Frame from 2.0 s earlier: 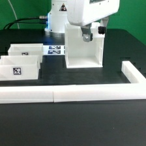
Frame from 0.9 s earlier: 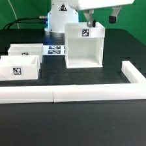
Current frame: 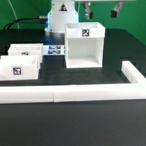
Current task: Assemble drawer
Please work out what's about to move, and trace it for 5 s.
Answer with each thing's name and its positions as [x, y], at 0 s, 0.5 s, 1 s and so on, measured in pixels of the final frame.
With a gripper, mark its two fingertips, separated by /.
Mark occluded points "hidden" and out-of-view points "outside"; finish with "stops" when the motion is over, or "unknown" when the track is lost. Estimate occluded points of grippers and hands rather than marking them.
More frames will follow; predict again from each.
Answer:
white drawer housing: [84, 45] [84, 45] [84, 45] [84, 45] [84, 45] [89, 45] [89, 46] [91, 53] [92, 59] [89, 57] [89, 56]
gripper: [92, 18]/[112, 17] [90, 18]/[111, 18] [92, 20]/[113, 20] [95, 27]/[115, 26] [95, 29]/[107, 29] [101, 29]/[102, 29] [101, 29]/[102, 29] [104, 35]/[105, 35] [107, 40]/[109, 40] [109, 40]/[110, 40] [113, 41]/[115, 41]

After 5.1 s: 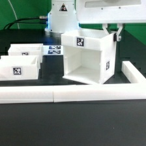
white drawer housing: [89, 55] [94, 54] [100, 53] [105, 54] [111, 58] [115, 61] [116, 61] stops
gripper: [114, 40]/[115, 40] [116, 40]/[118, 40] [119, 41]/[120, 42] [120, 42]/[121, 43] [128, 48]/[128, 48] [136, 51]/[137, 51] [138, 51]/[139, 52] [140, 53]/[140, 53] [135, 50]/outside [127, 43]/outside [125, 37]/[145, 38]

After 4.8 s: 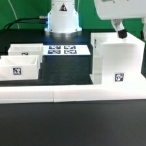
gripper: [125, 37]/[145, 38] [115, 34]/[142, 32] [108, 32]/[139, 26] [68, 24]/[94, 20] [67, 25]/[93, 21] [43, 35]/[67, 33] [42, 38]/[66, 35] [33, 48]/[57, 46] [30, 60]/[52, 58] [27, 62]/[50, 60] [27, 67]/[50, 66]

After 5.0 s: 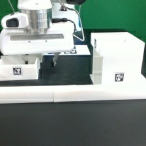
white drawer with knob: [18, 67] [18, 67] [22, 67] [28, 66] [40, 60] [43, 62] [48, 65] [55, 67] [64, 71] [66, 72] [67, 72]
gripper: [27, 67]/[50, 66] [32, 68]/[46, 67] [38, 67]/[40, 67] [45, 66]/[46, 66] [55, 60]/[56, 60] [56, 61]/[57, 60] [55, 61]/[56, 61] [55, 62]/[56, 62] [57, 64]/[57, 64] [58, 67]/[58, 66] [60, 68]/[60, 68]

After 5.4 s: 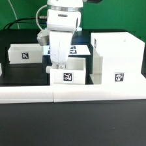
white drawer with knob: [68, 72] [71, 73] [73, 73] [76, 74] [78, 74] [79, 75] [81, 74] [81, 75] stops
gripper: [62, 68]/[62, 68] [64, 69]/[64, 69] [67, 70]/[67, 69] [68, 71]/[68, 70] [69, 71]/[69, 71] [70, 71]/[70, 71] [71, 72]/[71, 71] [72, 72]/[72, 71] [72, 71]/[72, 71] [72, 72]/[72, 71] [73, 71]/[73, 71]

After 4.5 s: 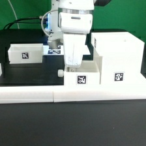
white drawer with knob: [81, 74] [82, 74] [84, 74] [86, 75] [87, 75] [88, 75] [88, 76] stops
gripper: [72, 72]/[72, 71] [73, 71]/[73, 71] [73, 71]/[73, 71] [72, 71]/[71, 70] [77, 71]/[77, 70] [77, 71]/[77, 70] [77, 71]/[77, 71] [80, 70]/[79, 62] [71, 59]/[70, 51] [61, 61]/[61, 53] [52, 74]/[51, 64]

